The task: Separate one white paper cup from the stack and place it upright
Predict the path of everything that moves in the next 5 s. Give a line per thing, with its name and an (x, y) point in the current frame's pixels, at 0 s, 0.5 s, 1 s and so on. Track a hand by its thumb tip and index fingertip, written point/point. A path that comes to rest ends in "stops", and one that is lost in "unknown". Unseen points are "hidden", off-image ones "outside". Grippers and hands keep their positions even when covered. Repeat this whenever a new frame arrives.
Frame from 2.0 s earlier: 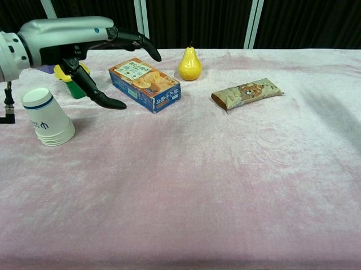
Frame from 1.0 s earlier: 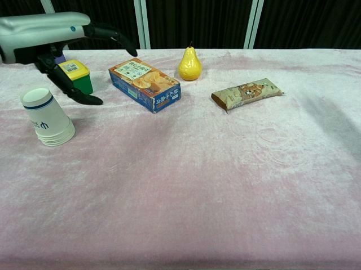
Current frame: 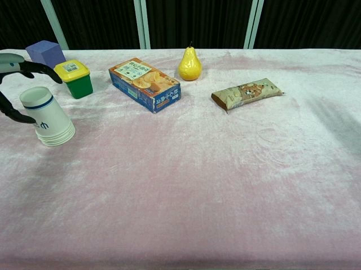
white paper cup stack: (47, 114) (47, 114) (45, 112) (48, 97) (94, 63) (145, 28) (187, 13) (208, 15) (215, 20) (219, 24) (222, 26)
white paper cup stack: (50, 120) (50, 120) (48, 118) (53, 103) (103, 68) (157, 29) (199, 13) (220, 15) (227, 20) (232, 23) (235, 24)
left robot hand: (35, 121)/(61, 82) (39, 124)/(64, 91) (49, 118)/(67, 99) (52, 98)/(61, 87) (93, 53)/(101, 47) (140, 15)/(146, 13) (180, 0)/(185, 0) (201, 0)/(205, 1) (209, 0)/(213, 4) (214, 0)/(216, 7) (216, 2)/(219, 8)
right robot hand: outside outside outside outside outside outside (303, 0)/(285, 0) (281, 1)/(263, 0) (260, 1)/(241, 0) (256, 2)/(237, 0) (255, 1)/(234, 0)

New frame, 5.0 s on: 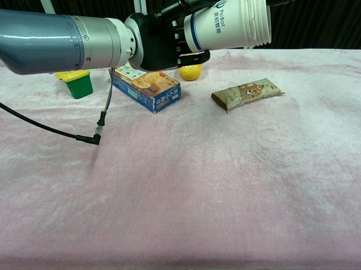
white paper cup stack: (222, 26) (223, 26) (211, 25) (169, 30) (129, 63) (78, 96) (73, 121) stops
white paper cup stack: (235, 24) (239, 23) (250, 21) (287, 30) (307, 79) (322, 138) (317, 143) (317, 140) (318, 138) (305, 129) (305, 129)
left robot hand: (216, 2)/(219, 8) (217, 1)/(220, 8) (204, 1)/(208, 7) (165, 8)/(169, 10) (131, 46)/(137, 41) (86, 100)/(93, 87) (80, 124)/(92, 109) (78, 119)/(96, 98) (73, 108)/(91, 85) (67, 96)/(89, 69) (24, 59)/(47, 17)
right robot hand: (255, 1)/(234, 0) (254, 0)/(233, 0) (265, 0)/(243, 0) (311, 9)/(288, 4) (317, 59)/(298, 35) (317, 121)/(285, 94) (310, 128)/(279, 104) (309, 127)/(279, 103) (311, 125)/(281, 102) (309, 119)/(275, 91) outside

